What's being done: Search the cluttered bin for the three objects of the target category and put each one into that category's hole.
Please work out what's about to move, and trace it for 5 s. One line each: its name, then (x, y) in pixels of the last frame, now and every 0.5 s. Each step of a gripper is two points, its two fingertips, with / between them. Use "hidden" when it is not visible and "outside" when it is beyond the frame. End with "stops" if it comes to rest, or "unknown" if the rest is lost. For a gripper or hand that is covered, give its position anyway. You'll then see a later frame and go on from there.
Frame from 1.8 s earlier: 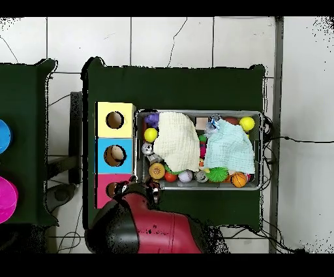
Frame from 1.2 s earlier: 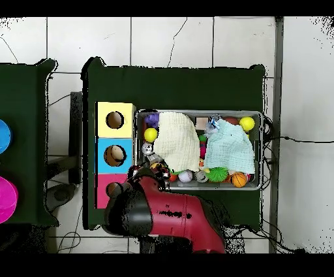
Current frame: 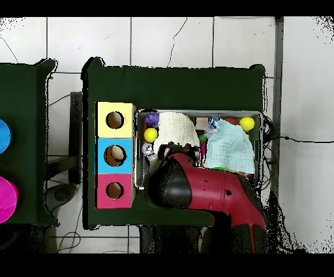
robot gripper: (171, 146)/(189, 148) (194, 138)/(213, 140) (212, 121)/(231, 123) (214, 113)/(233, 115) (208, 112)/(226, 115) (205, 114)/(223, 116) (204, 115)/(222, 116) (207, 117)/(224, 117) (209, 118)/(225, 119) (206, 120)/(223, 121) (206, 122)/(221, 123)

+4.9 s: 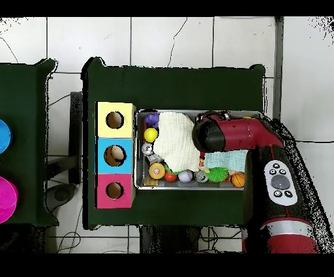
blue item in clear wrapper: hidden hidden (213, 124) (213, 125) (213, 125) (213, 125) (212, 125) (210, 125) (204, 123) (187, 133) (173, 145)
robot gripper: (206, 122)/(221, 122) (206, 124)/(221, 124) (206, 127)/(221, 128) (205, 129)/(220, 129) (208, 129)/(217, 129) (210, 129)/(214, 129) (209, 128)/(214, 129) (208, 127)/(213, 129) (203, 127)/(207, 125) (187, 137)/(190, 133) (174, 148)/(176, 144)

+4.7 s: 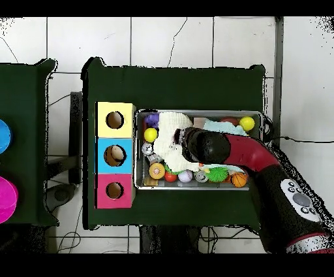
blue item in clear wrapper: (180, 139) (168, 149) (152, 153) hidden hidden (118, 163) (118, 165) (116, 169) (112, 175) (108, 179) (107, 179)
robot gripper: (180, 142)/(183, 138) (170, 152)/(171, 147) (154, 154)/(156, 150) (122, 159)/(123, 155) (121, 160)/(122, 155) (121, 162)/(122, 158) (120, 165)/(121, 161) (119, 169)/(120, 164) (115, 174)/(116, 170) (111, 178)/(113, 174) (109, 179)/(111, 174)

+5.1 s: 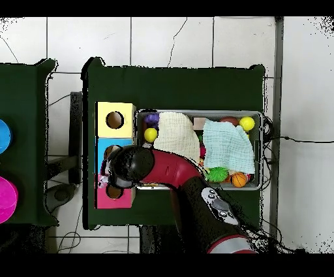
blue item in clear wrapper: (106, 179) (99, 179) (97, 173) (98, 163) (99, 161) (99, 161) (101, 161) (105, 162) (106, 164) (107, 168) (108, 170)
robot gripper: (109, 179)/(111, 175) (102, 179)/(104, 175) (100, 173)/(102, 168) (101, 164)/(102, 159) (102, 162)/(103, 158) (102, 162)/(104, 158) (104, 162)/(106, 158) (107, 162)/(109, 158) (109, 164)/(110, 160) (110, 168)/(111, 163) (110, 169)/(112, 165)

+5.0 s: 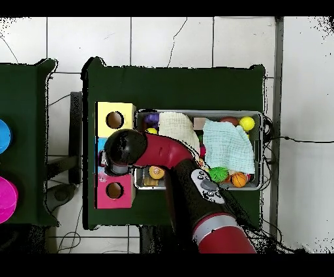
blue item in clear wrapper: (108, 170) (107, 168) (106, 168) hidden hidden hidden hidden hidden (117, 154) stops
robot gripper: (110, 169)/(112, 165) (109, 167)/(111, 163) (109, 169)/(111, 159) (113, 165)/(116, 149) (112, 160)/(117, 145) (120, 149)/(130, 143) (138, 129)/(152, 133) (151, 111)/(168, 116) (161, 123)/(177, 127) (169, 130)/(184, 134) (175, 133)/(186, 136)

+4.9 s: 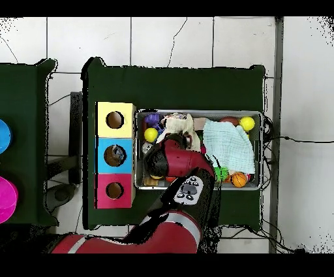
cream cloth: (178, 141) (179, 140) (174, 129) (174, 120) (190, 122) (203, 124) (210, 126) (209, 131) (199, 136) (185, 140) (176, 143)
robot gripper: (174, 134)/(186, 137) (178, 132)/(183, 133) (174, 125)/(178, 127) (173, 120)/(177, 122) (188, 122)/(192, 124) (202, 124)/(206, 127) (209, 127)/(213, 130) (209, 131)/(213, 134) (200, 135)/(204, 137) (186, 139)/(190, 141) (174, 143)/(180, 144)

